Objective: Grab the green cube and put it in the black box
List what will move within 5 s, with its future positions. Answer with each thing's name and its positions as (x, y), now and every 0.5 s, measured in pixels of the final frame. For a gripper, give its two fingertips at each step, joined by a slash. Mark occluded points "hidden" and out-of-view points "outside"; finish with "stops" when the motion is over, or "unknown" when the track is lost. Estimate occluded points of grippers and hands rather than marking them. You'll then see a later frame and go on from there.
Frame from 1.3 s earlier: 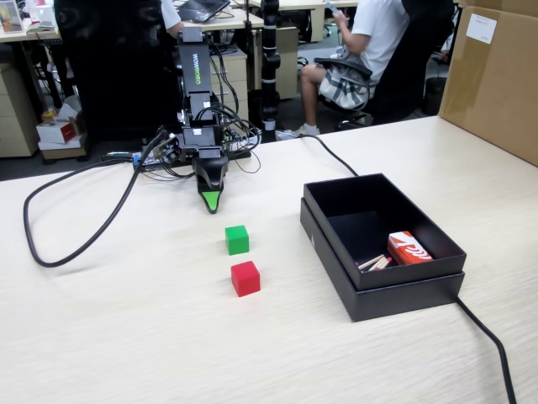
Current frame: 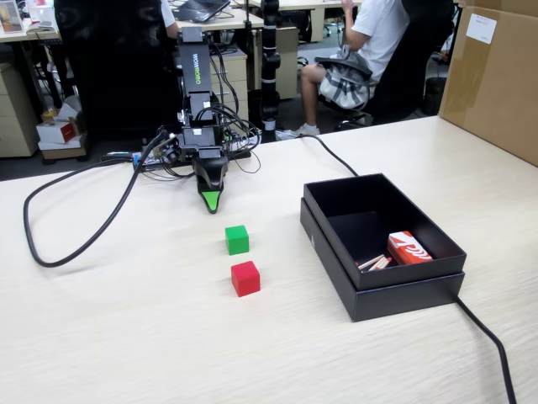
green cube: (237, 240) (237, 240) (237, 240) (237, 240) (237, 240) (237, 240) (237, 240) (237, 240) (237, 240) (236, 239) (266, 191)
black robot gripper: (213, 213)/(213, 210) (213, 213)/(213, 210) (213, 213)/(213, 210) (213, 213)/(213, 210) (210, 210)/(212, 207) (210, 209)/(213, 208) (218, 217)/(221, 224) (226, 225)/(230, 241) (233, 233)/(237, 256) (233, 238)/(234, 256) (260, 196)/(266, 207)

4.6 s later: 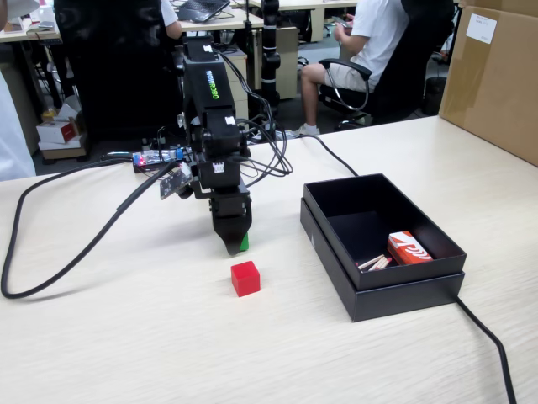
green cube: (236, 238) (273, 179) (345, 205) (351, 222) stops
black robot gripper: (233, 238)/(233, 255) (267, 186)/(274, 195) (339, 215)/(353, 217) (338, 225)/(364, 232) (330, 186)/(362, 178) (286, 187)/(306, 172) (232, 201)/(236, 184) (221, 208)/(222, 196) (221, 213)/(221, 209) stops

